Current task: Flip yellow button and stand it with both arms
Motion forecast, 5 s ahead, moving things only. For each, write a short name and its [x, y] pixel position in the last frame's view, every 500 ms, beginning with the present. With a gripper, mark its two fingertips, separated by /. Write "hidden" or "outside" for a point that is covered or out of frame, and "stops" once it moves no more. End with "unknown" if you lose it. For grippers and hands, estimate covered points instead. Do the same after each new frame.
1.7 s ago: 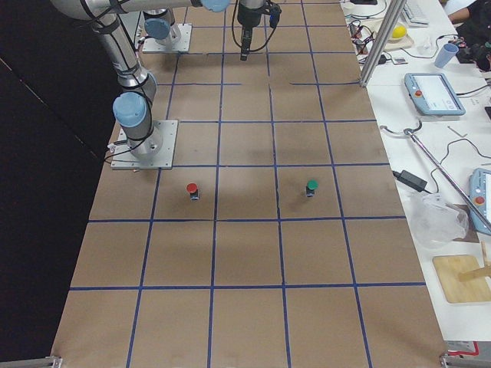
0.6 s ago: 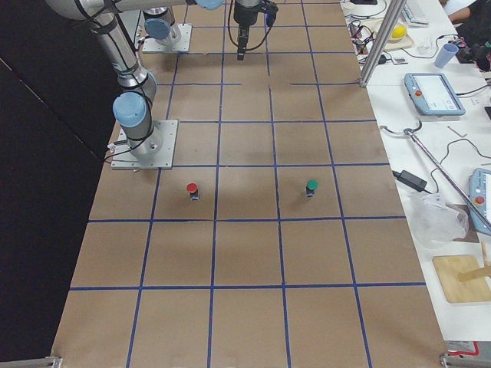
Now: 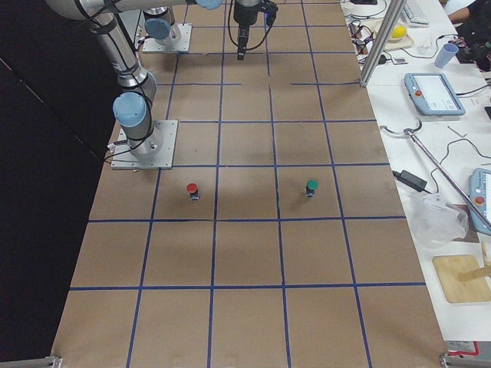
robot's left gripper: outside outside outside outside outside outside outside/[238, 4] outside/[241, 6] [249, 2]/[242, 9] [249, 5]/[241, 11] [247, 8]/[243, 11]

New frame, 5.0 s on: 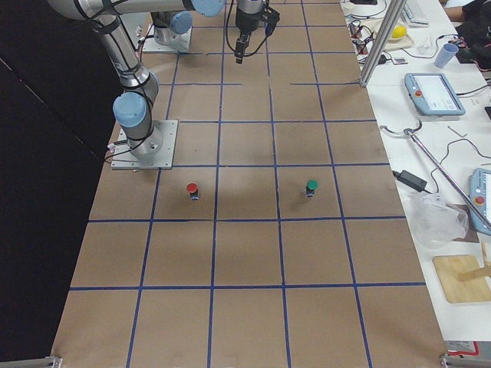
robot's left gripper: [247, 7]/[243, 11] [251, 4]/[247, 7] [251, 0]/[248, 2] outside outside outside outside outside outside outside outside
robot's right gripper: [246, 47]/[239, 63] [246, 47]/[240, 63] [254, 37]/[244, 55] [265, 24]/[249, 40] [272, 10]/[251, 21] outside/[243, 2] outside outside outside outside outside

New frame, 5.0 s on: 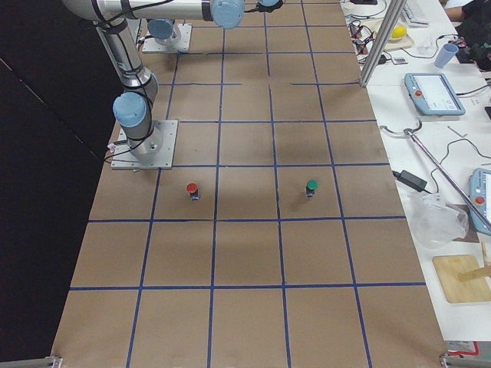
yellow push button: hidden hidden hidden hidden hidden hidden [255, 69] [251, 109] [256, 144] [256, 160] [255, 177]
robot's left gripper: outside outside outside outside outside outside outside [246, 2]/[246, 2] outside outside outside
robot's right gripper: outside outside outside outside outside [278, 20]/[268, 26] [263, 62]/[259, 71] [256, 103]/[259, 112] [257, 135]/[263, 143] [255, 164]/[264, 169] [252, 177]/[261, 180]

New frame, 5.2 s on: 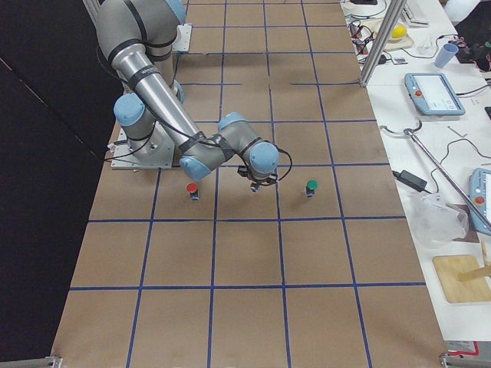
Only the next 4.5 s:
robot's right gripper: [250, 178]/[260, 180] [248, 178]/[258, 180] [248, 178]/[258, 181] [242, 176]/[264, 183] [245, 166]/[267, 176] [249, 139]/[265, 157] [248, 101]/[252, 121] [246, 66]/[244, 83] [240, 50]/[236, 65] [242, 52]/[238, 67]

